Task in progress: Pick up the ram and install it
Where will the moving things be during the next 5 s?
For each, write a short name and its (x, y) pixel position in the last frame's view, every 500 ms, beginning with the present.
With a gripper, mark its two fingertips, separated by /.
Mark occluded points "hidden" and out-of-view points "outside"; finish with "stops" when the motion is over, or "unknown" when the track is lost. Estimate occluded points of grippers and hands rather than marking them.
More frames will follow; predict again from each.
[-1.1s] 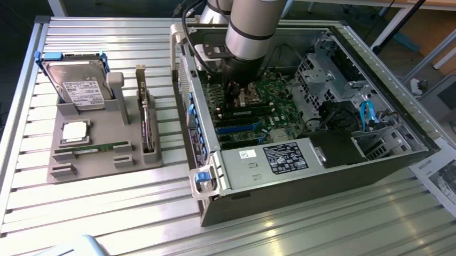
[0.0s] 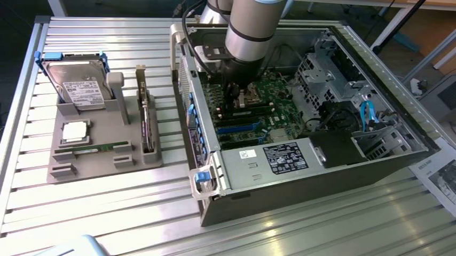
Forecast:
gripper: (220, 142)/(220, 142) (220, 142)/(220, 142) (220, 142)/(220, 142) (220, 142)/(220, 142) (220, 142)/(220, 143) (220, 142)/(220, 143) (220, 141)/(220, 141) (221, 139)/(221, 139) (222, 137)/(222, 137) (223, 133)/(223, 133) (224, 129)/(224, 129)

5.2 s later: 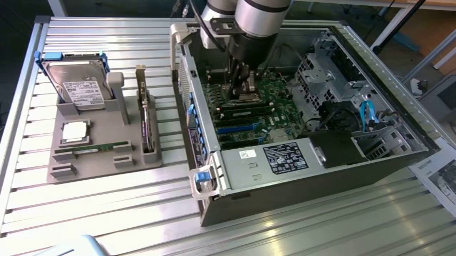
gripper: (224, 127)/(224, 127) (225, 124)/(225, 124) (226, 121)/(226, 121) (227, 118)/(227, 118) (227, 116)/(227, 116) (228, 116)/(228, 116) (233, 116)/(233, 116) (239, 116)/(239, 116) (244, 116)/(244, 116) (248, 116)/(248, 116) (250, 116)/(250, 117)

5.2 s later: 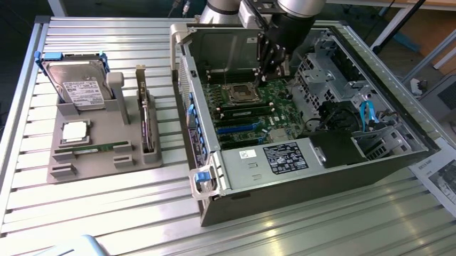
gripper: (251, 117)/(251, 117) (255, 117)/(255, 117) (258, 117)/(258, 117) (258, 115)/(258, 115) (259, 113)/(259, 113) (260, 110)/(260, 110) stops

